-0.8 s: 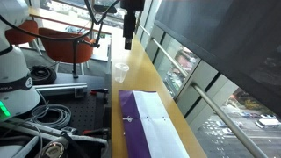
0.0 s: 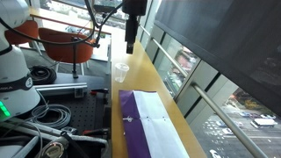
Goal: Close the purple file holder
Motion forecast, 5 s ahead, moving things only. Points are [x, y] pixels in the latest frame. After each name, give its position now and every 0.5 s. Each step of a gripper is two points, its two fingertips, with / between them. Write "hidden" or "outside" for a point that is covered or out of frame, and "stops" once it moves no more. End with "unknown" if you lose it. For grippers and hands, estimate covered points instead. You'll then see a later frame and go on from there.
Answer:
purple file holder: [148, 122] [148, 122] [148, 122] [148, 122] [148, 122] [148, 122] [148, 122] [148, 122] [146, 121] [145, 122] [147, 132]
gripper: [130, 53]/[131, 46] [153, 95]/[151, 82] [177, 123]/[171, 106] [193, 143]/[184, 123] outside/[186, 135] outside/[182, 138] outside/[179, 142] outside/[175, 143] outside/[175, 145] [180, 153]/[178, 147] [182, 142]/[182, 142]

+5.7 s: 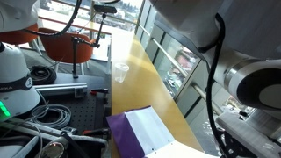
purple file holder: [150, 148] [150, 137] [150, 126] [161, 136] [171, 144] [167, 138] [166, 136] [163, 136] stops
gripper: outside [214, 140]/[214, 140] [202, 122]/[202, 122] [221, 119]/[221, 119] [201, 108]/[200, 108] [186, 104]/[185, 104] [178, 99]/[173, 98] [177, 84]/[164, 78] [175, 75]/[163, 66] [173, 68]/[166, 60] [164, 61]/[160, 54]

